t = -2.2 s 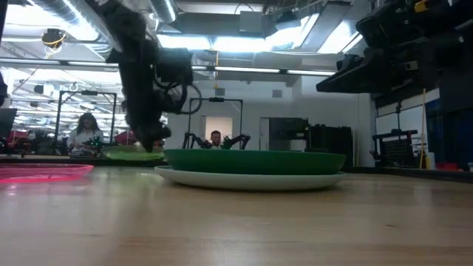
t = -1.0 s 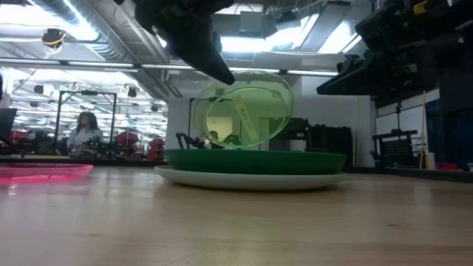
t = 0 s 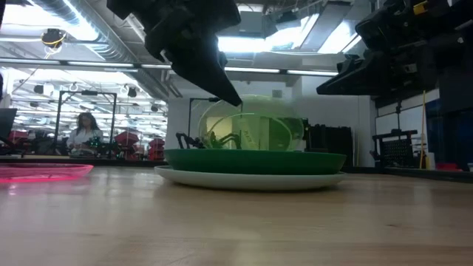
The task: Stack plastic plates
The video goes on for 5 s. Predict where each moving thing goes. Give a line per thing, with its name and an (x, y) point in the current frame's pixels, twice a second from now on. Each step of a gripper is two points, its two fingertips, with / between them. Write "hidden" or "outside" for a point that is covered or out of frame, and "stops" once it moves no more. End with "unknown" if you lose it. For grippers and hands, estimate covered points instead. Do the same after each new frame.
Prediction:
translucent pink plate: (35, 173) (35, 173) (35, 173) (35, 173) (35, 173) (35, 173) (35, 173) (35, 173) (39, 171) (57, 164) (75, 157)
robot's left gripper: (240, 105)/(239, 104) (217, 107)/(214, 106) (155, 105)/(150, 104) (137, 100)/(134, 99) (106, 138)/(108, 139) (78, 151)/(76, 151) (75, 163)/(70, 163) (76, 166)/(69, 165) (71, 173)/(68, 173) (69, 172)/(69, 172) (94, 146)/(94, 145)

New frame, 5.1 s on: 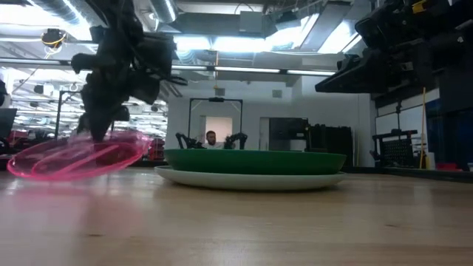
translucent pink plate: (79, 156) (139, 127) (230, 110) (253, 131) hidden hidden hidden hidden hidden hidden hidden
robot's left gripper: (99, 141)/(99, 141) (142, 123)/(142, 123) (203, 110)/(203, 109) (222, 122)/(222, 121) (217, 129)/(219, 124) (181, 101)/(181, 94) (94, 103)/(90, 94) outside outside outside outside

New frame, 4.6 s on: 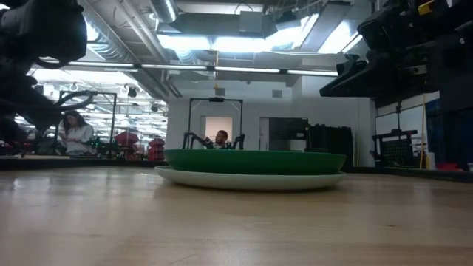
translucent orange plate: hidden hidden (3, 151) (127, 108) (229, 80) (244, 116) (253, 138) hidden hidden hidden hidden
robot's left gripper: outside outside outside (128, 80)/(128, 79) (201, 84)/(201, 83) (214, 124)/(214, 124) (211, 132)/(215, 128) (222, 78)/(221, 75) (209, 64)/(209, 61) (162, 71)/(162, 68) (145, 69)/(144, 65)
robot's right gripper: (330, 91)/(322, 92) (330, 91)/(322, 92) (329, 87)/(320, 88) (329, 88)/(320, 88) (329, 88)/(320, 88) (329, 88)/(320, 88) (329, 88)/(320, 89) (322, 97)/(317, 96) (322, 96)/(317, 96) (321, 82)/(320, 83) (351, 57)/(348, 60)

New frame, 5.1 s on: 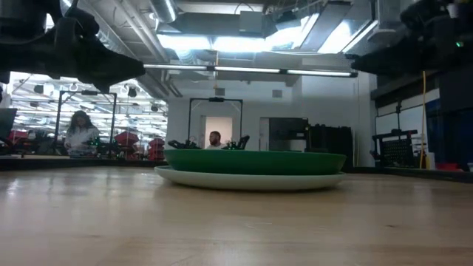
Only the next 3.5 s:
robot's left gripper: (145, 69)/(143, 65) (144, 74)/(143, 71) (140, 67)/(140, 67) (131, 44)/(131, 44) (120, 43)/(120, 42) (118, 62)/(118, 62) stops
robot's right gripper: (357, 59)/(353, 63) (375, 77)/(373, 78) (378, 66)/(377, 67) stops

